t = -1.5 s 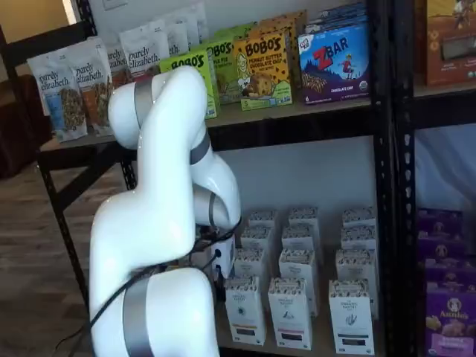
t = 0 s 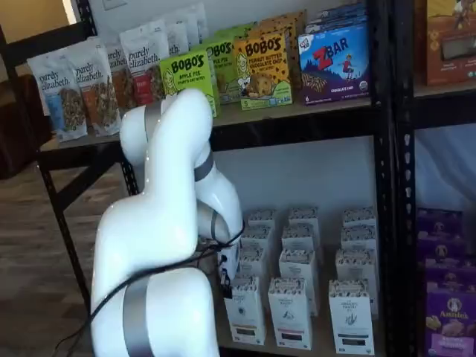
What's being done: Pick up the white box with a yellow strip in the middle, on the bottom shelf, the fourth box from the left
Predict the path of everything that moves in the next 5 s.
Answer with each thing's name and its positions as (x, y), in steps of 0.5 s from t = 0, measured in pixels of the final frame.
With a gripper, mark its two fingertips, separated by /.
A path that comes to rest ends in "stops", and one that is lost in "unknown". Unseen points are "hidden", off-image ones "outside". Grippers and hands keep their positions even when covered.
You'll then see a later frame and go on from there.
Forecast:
gripper: (229, 290)/(235, 266) (232, 290)/(239, 266) (235, 289)/(241, 266) (238, 290)/(243, 267) (239, 291)/(245, 268) (239, 294)/(245, 271) (240, 296)/(246, 274) (240, 298)/(246, 276) stops

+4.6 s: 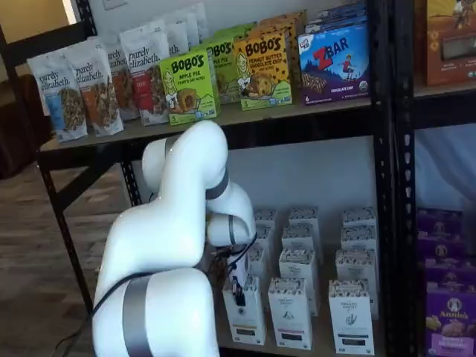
white box with yellow strip: (245, 311) (245, 311) (244, 310) (241, 312) (237, 315) (233, 319) (228, 324) (225, 323) (221, 321) (217, 319) (214, 306)
gripper: (241, 295)/(246, 278) (241, 296)/(246, 281) (241, 296)/(244, 283) (238, 299)/(242, 285) (233, 302)/(237, 289) (231, 305)/(234, 291) (225, 313)/(229, 299) (218, 321)/(223, 307) (214, 318)/(219, 302) (210, 305)/(215, 289) (205, 289)/(211, 273)

